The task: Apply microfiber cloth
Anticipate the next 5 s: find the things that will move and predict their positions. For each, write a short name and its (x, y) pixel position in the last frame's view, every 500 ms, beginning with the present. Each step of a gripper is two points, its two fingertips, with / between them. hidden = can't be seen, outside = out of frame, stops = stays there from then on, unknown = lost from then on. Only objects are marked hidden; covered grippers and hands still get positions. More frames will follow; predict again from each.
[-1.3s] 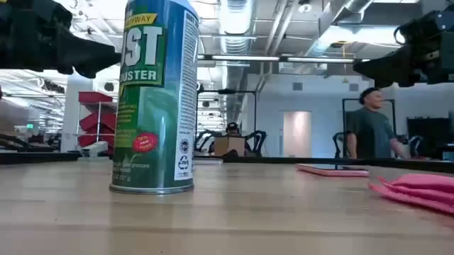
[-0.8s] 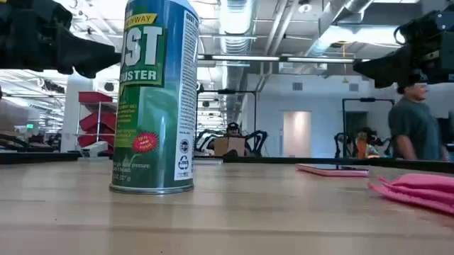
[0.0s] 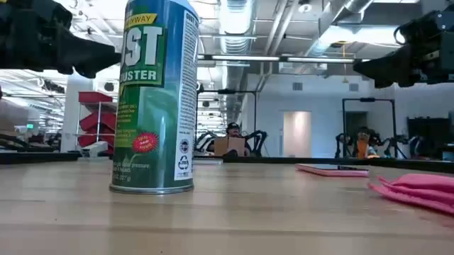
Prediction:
left gripper: (124, 56)/(124, 58) (124, 55)/(124, 57) (124, 54)/(124, 56) (124, 53)/(124, 55) (127, 49)/(126, 57) (112, 18)/(112, 21) (149, 28)/(149, 31) (221, 47)/(220, 50) (265, 77)/(264, 80) (282, 85)/(281, 88) (314, 119)/(312, 122)

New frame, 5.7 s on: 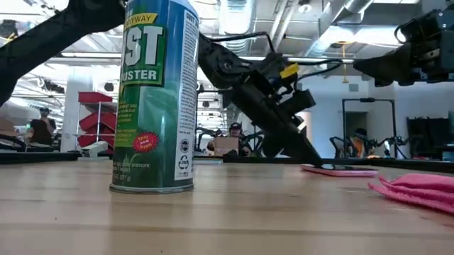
smartphone in pink case: (339, 170) (319, 169) (313, 169) (297, 169) stops
left gripper: (321, 164)/(319, 166) (304, 164)/(302, 166) (298, 164)/(295, 166) (266, 100)/(264, 102) (214, 11)/(212, 14) (191, 9)/(190, 12) (208, 27)/(206, 33) (187, 54)/(180, 65) (190, 91)/(179, 107) (206, 118)/(194, 135) (218, 129)/(209, 146)
right gripper: (353, 64)/(353, 67) (353, 64)/(353, 67) (353, 64)/(353, 67) (354, 60)/(354, 63) (355, 41)/(355, 44) (351, 49)/(351, 52) (348, 46)/(349, 49) (334, 85)/(335, 88) (329, 104)/(331, 106) (329, 133)/(331, 135) (326, 151)/(329, 154)

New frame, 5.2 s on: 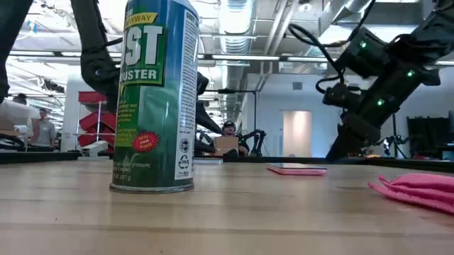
smartphone in pink case: (297, 169) (297, 169) (297, 169) (295, 169) (293, 169) (290, 169) (286, 169) (283, 169) (282, 169) (278, 169) (270, 169)
left gripper: (223, 133)/(215, 151) (223, 139)/(214, 155) (223, 144)/(213, 160) (226, 147)/(214, 162) (232, 145)/(220, 161) (238, 143)/(226, 160) (254, 140)/(245, 159) (264, 141)/(256, 159) (261, 149)/(249, 163) (261, 156)/(244, 168) (265, 154)/(249, 166)
right gripper: (326, 159)/(328, 161) (322, 161)/(325, 164) (317, 164)/(321, 167) (314, 166)/(319, 169) (313, 166)/(318, 169) (312, 166)/(316, 169) (306, 166)/(310, 169) (302, 166)/(306, 169) (302, 166)/(306, 169) (298, 167)/(302, 170) (292, 168)/(296, 171)

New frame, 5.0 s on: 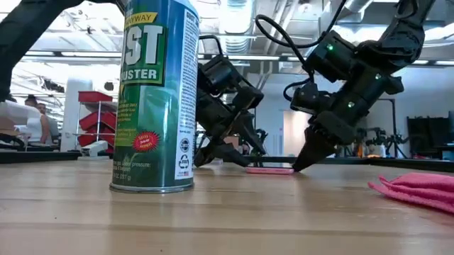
smartphone in pink case: (270, 169) (262, 161) (270, 146) (267, 128) (267, 110) (224, 52) (186, 71) (174, 81) (180, 85) stops
left gripper: (265, 154)/(249, 166) (268, 153)/(257, 167) (272, 143)/(269, 148) (268, 132)/(267, 131) (268, 118)/(267, 115) (224, 61)/(223, 59) (185, 81)/(184, 79) (173, 91)/(172, 89) (179, 94)/(178, 91) stops
right gripper: (292, 168)/(296, 171) (284, 168)/(288, 171) (287, 169)/(290, 171) (286, 124)/(289, 127) (274, 106)/(276, 108) (277, 89)/(278, 93) (262, 42)/(264, 46) (232, 15)/(240, 18) (190, 0)/(209, 4) (174, 0)/(195, 0) (167, 0)/(185, 0)

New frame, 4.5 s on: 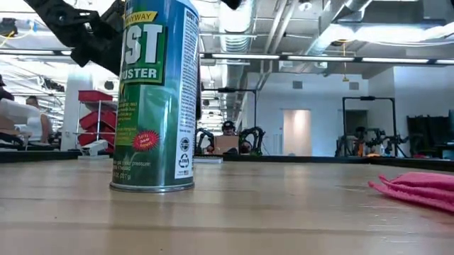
smartphone in pink case: (181, 86) (183, 84) (184, 83) (170, 85) (165, 84) (161, 82) (157, 81) (151, 81) (145, 78) stops
left gripper: (180, 94)/(179, 92) (181, 93)/(181, 91) (182, 91)/(182, 89) (168, 93)/(167, 91) (163, 92)/(162, 90) (159, 90)/(158, 88) (155, 89)/(154, 86) (148, 88)/(147, 86) (140, 86)/(140, 84) stops
right gripper: (174, 0)/(195, 0) (167, 0)/(185, 0) (160, 0)/(175, 0) (158, 0)/(172, 0) (156, 0)/(171, 0) (154, 0)/(166, 0) (150, 0)/(162, 0) (150, 0)/(160, 0) outside outside outside

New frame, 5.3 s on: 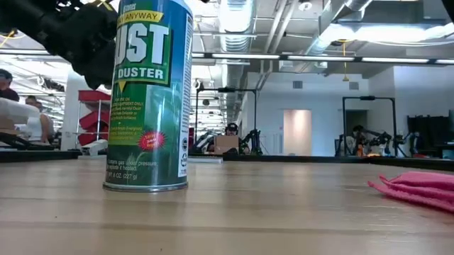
smartphone in pink case: (144, 79) (144, 78) (142, 76) (138, 70) (146, 68) (163, 76) (184, 87) (192, 89) (193, 88) (193, 86) (194, 84)
pink microfiber cloth: (427, 193) (427, 193) (427, 193) (427, 193) (427, 193) (427, 193) (427, 193) (427, 193) (425, 194) (399, 190) (376, 184)
left gripper: (140, 86)/(139, 84) (140, 86)/(139, 84) (137, 84)/(137, 81) (133, 78)/(132, 76) (142, 77)/(141, 74) (160, 84)/(160, 82) (180, 95)/(179, 93) (188, 97)/(187, 95) (189, 96)/(188, 94) (189, 94)/(188, 91) (189, 91)/(189, 89)
right gripper: outside (152, 0)/(163, 0) (154, 0)/(166, 1) (185, 0)/(198, 6) (266, 12)/(275, 23) (328, 53)/(341, 56) (378, 54)/(401, 65) (420, 96)/(443, 105) (437, 158)/(453, 163) (399, 174)/(413, 176) (357, 169)/(370, 171)

